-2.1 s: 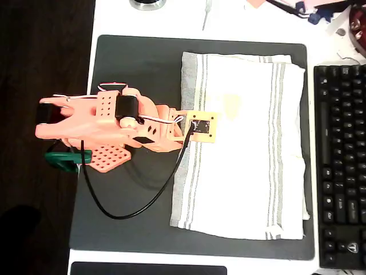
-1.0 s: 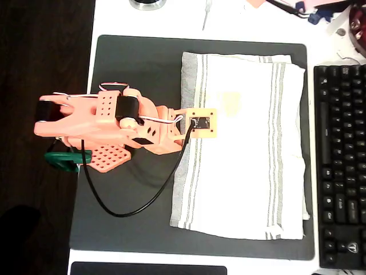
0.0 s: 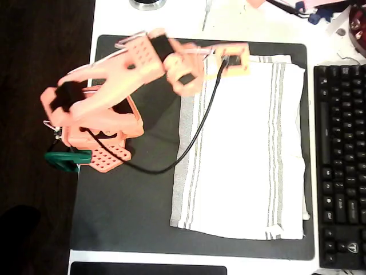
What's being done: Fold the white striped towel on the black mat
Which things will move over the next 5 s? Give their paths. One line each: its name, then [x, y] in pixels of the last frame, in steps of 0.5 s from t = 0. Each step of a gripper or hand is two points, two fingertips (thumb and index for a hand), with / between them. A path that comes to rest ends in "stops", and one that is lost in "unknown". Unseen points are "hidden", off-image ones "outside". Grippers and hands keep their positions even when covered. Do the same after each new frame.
white striped towel: [240, 147] [240, 147] [240, 147] [240, 147] [240, 147] [240, 147] [240, 147] [241, 143] [240, 129] [240, 127] [240, 140]
orange robot gripper: [206, 78]/[194, 79] [238, 48]/[218, 48] [251, 49]/[229, 48] [254, 52]/[233, 52] [257, 56]/[236, 55] [259, 64]/[241, 62] [253, 64]/[242, 63] [248, 58]/[243, 58] [245, 44]/[241, 44] [249, 42]/[245, 42] [256, 79]/[252, 78]
operator's hand: outside outside outside outside outside outside outside [87, 271]/[71, 246] [83, 269]/[63, 236] [53, 273]/[45, 258] outside

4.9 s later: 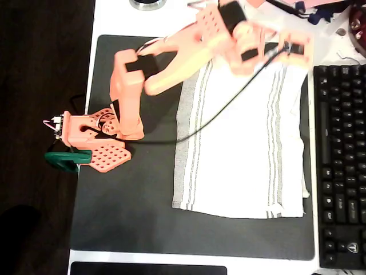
white striped towel: [240, 133] [237, 168] [238, 170] [238, 170] [238, 170] [238, 170] [238, 170] [238, 170] [238, 170] [232, 171] [219, 172]
orange robot gripper: [259, 58]/[255, 58] [243, 159]/[240, 158] [229, 185]/[223, 182] [215, 169]/[202, 162] [191, 144]/[180, 135] [170, 140]/[166, 124] [166, 153]/[164, 136] [167, 162]/[166, 145] [175, 166]/[174, 152] [175, 164]/[174, 159] [165, 164]/[164, 160]

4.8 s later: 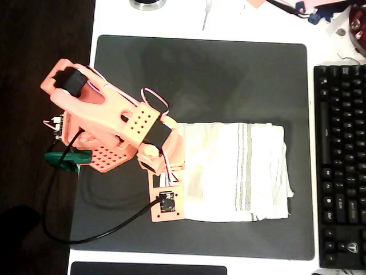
white striped towel: [224, 171] [212, 174] [216, 176] [236, 177] [243, 178] [238, 178] stops
orange robot gripper: [167, 164]/[166, 160] [161, 163]/[160, 159] [188, 155]/[188, 151] [250, 164]/[249, 160] [265, 173]/[262, 164] [256, 154]/[245, 144] [265, 132]/[253, 123] [265, 156]/[254, 145] [267, 182]/[256, 172] [247, 168]/[236, 160] [224, 147]/[211, 142]

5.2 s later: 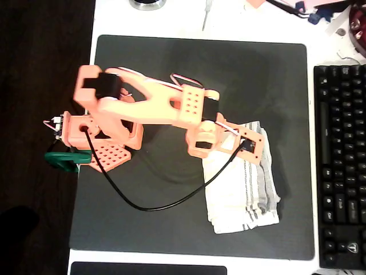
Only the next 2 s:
white striped towel: [240, 178] [248, 180] stops
orange robot gripper: [218, 144]/[204, 141] [230, 144]/[216, 140] [209, 137]/[197, 135] [187, 131]/[181, 130] [181, 129]/[177, 129]

